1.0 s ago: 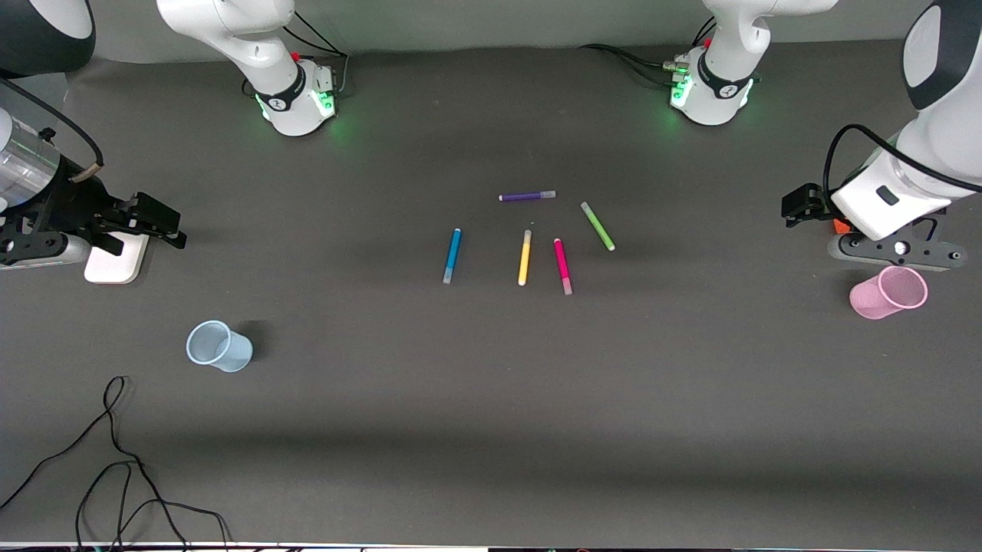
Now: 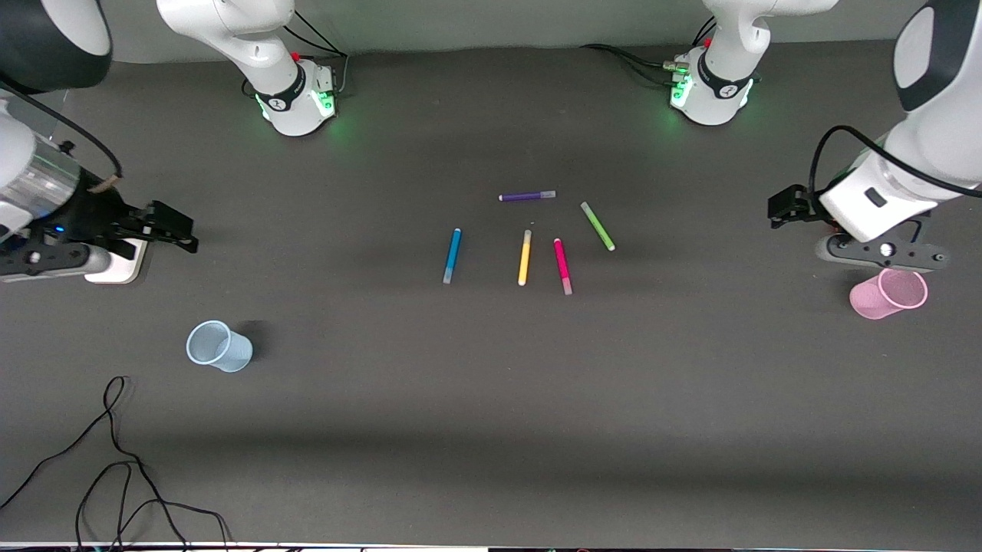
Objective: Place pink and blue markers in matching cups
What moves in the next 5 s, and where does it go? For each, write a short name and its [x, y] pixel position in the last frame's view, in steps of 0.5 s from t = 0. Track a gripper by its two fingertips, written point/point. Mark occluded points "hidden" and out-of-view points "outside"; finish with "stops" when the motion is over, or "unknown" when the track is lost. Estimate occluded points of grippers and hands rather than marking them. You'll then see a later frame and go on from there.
blue marker: [453, 256] [453, 256] [453, 256] [453, 256] [453, 256] [453, 256] [453, 256] [453, 256] [457, 257] [449, 269] [372, 291]
pink marker: [563, 265] [563, 265] [563, 265] hidden hidden hidden hidden hidden hidden [730, 242] [799, 255]
robot's left gripper: [776, 223]/[838, 230] [678, 235]/[736, 238] [585, 265]/[634, 263] [562, 277]/[603, 276] [548, 266]/[586, 264] [550, 268]/[583, 266] [559, 271]/[573, 270] [562, 272]/[570, 271] [612, 276]/[621, 275] [712, 258]/[722, 258] [864, 263]/[875, 267]
robot's right gripper: [140, 254]/[197, 248] [222, 253]/[277, 250] [327, 257]/[379, 261] [377, 268]/[422, 273] [413, 277]/[453, 282] [426, 268]/[464, 273] [430, 266]/[461, 271] [442, 262]/[465, 266] [451, 264]/[458, 266] [445, 277]/[452, 279] [374, 304]/[382, 305]

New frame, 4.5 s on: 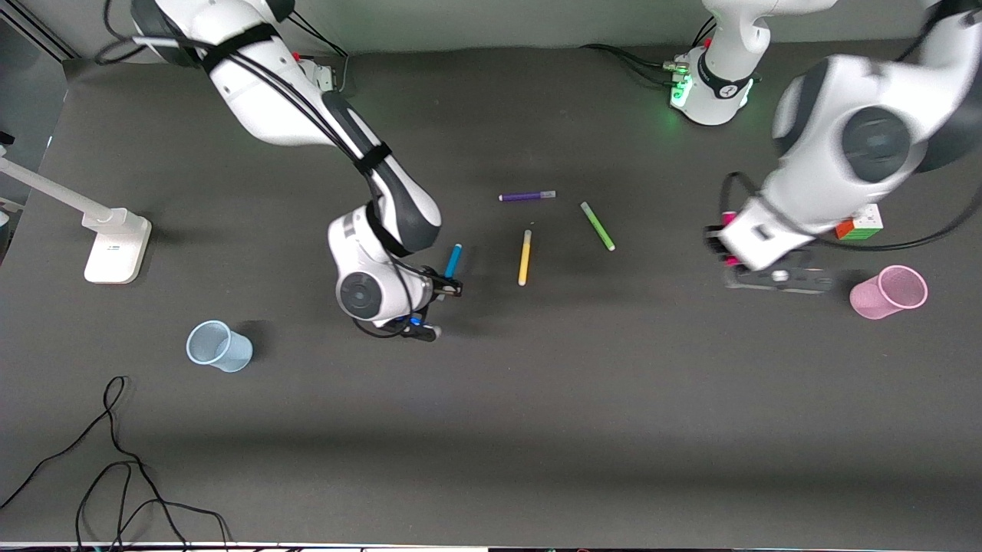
blue marker: [448, 270] [365, 293] [281, 317] [235, 330] hidden hidden [213, 350] stops
pink marker: [730, 242] [805, 256] [880, 270] [909, 284] [891, 292] [885, 293] stops
robot's left gripper: [724, 256]/[734, 257] [875, 263]/[886, 268] [921, 272]/[930, 279] [903, 288]/[909, 295] [891, 290]/[896, 298] [887, 287]/[896, 300] [899, 277]/[927, 318] [935, 269]/[975, 312] [877, 246]/[930, 284] [783, 249]/[844, 271] [742, 219]/[806, 226]
robot's right gripper: [443, 279]/[450, 280] [364, 307]/[372, 308] [269, 335]/[279, 336] [197, 356]/[207, 356] [174, 366]/[184, 365] [188, 368]/[198, 368] [200, 357]/[209, 356] [191, 353]/[208, 352] [174, 350]/[223, 347] [178, 329]/[229, 325] [161, 285]/[217, 277]

